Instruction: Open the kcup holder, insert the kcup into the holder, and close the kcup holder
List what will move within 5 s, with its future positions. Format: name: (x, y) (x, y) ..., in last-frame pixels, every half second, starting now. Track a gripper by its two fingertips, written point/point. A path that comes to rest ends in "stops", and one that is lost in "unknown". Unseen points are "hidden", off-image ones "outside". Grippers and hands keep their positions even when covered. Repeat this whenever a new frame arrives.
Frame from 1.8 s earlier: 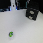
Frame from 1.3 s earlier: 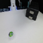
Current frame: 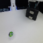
black k-cup holder drawer with silver handle: (32, 12) (32, 12) (32, 12) (32, 12) (32, 12) (32, 13) (32, 14) (31, 15) (31, 17) stops
robot gripper with teal finger pads: (29, 7)/(35, 8) (29, 9)/(35, 11) (29, 11)/(34, 13) (29, 12)/(34, 14) (29, 13)/(34, 15) (29, 14)/(33, 16) (29, 16)/(33, 18) (28, 19)/(33, 20) (26, 22)/(32, 23) (25, 22)/(32, 25) (22, 23)/(29, 28)

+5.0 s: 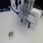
white k-cup with green lid: (11, 35) (11, 35) (11, 35) (11, 35) (11, 35) (11, 35) (11, 35) hidden (17, 23) (21, 19) (26, 13)
robot gripper with teal finger pads: (22, 23)/(29, 28) (17, 24)/(21, 31) (13, 27)/(14, 35) (10, 29)/(10, 38) (10, 31)/(10, 39) (11, 33)/(10, 40) (11, 34)/(11, 38) (12, 32)/(12, 36) (15, 25)/(16, 29) (20, 18)/(22, 21) (24, 12)/(28, 15)

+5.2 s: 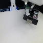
white k-cup with green lid: (28, 11) (30, 10) (32, 9) (34, 9) (33, 10) (32, 11) (32, 12) (33, 11) (32, 11) (32, 12) (32, 12)
robot gripper with teal finger pads: (26, 10)/(30, 13) (28, 10)/(32, 12) (30, 9)/(34, 10) (32, 9)/(35, 10) (31, 10)/(35, 11) (31, 11)/(34, 12) (31, 11)/(34, 12) (31, 10)/(35, 11) (30, 11)/(34, 12) (30, 11)/(34, 12) (30, 11)/(34, 13)

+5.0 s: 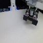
white k-cup with green lid: (32, 12) (32, 13) (32, 12) (32, 13) (31, 14) (31, 14) (31, 14) (31, 14) hidden hidden hidden
black k-cup holder drawer with silver handle: (31, 17) (31, 17) (31, 17) (31, 16) (31, 16) (31, 16) (31, 16) (31, 16) (31, 16) (31, 16) (32, 15)
robot gripper with teal finger pads: (30, 11)/(34, 13) (30, 12)/(34, 13) (30, 12)/(35, 13) (29, 11)/(36, 13) (29, 11)/(36, 13) (29, 11)/(36, 13) (28, 12)/(35, 15) (27, 16)/(35, 20) (27, 20)/(35, 23) (28, 21)/(35, 24) (29, 20)/(35, 21)

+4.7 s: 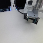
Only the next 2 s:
black k-cup holder drawer with silver handle: (31, 16) (32, 14) (32, 13) (32, 12) (32, 12)
robot gripper with teal finger pads: (28, 21)/(35, 23) (30, 19)/(36, 20) (31, 17)/(37, 17) (32, 14)/(38, 15) (33, 13)/(38, 13)

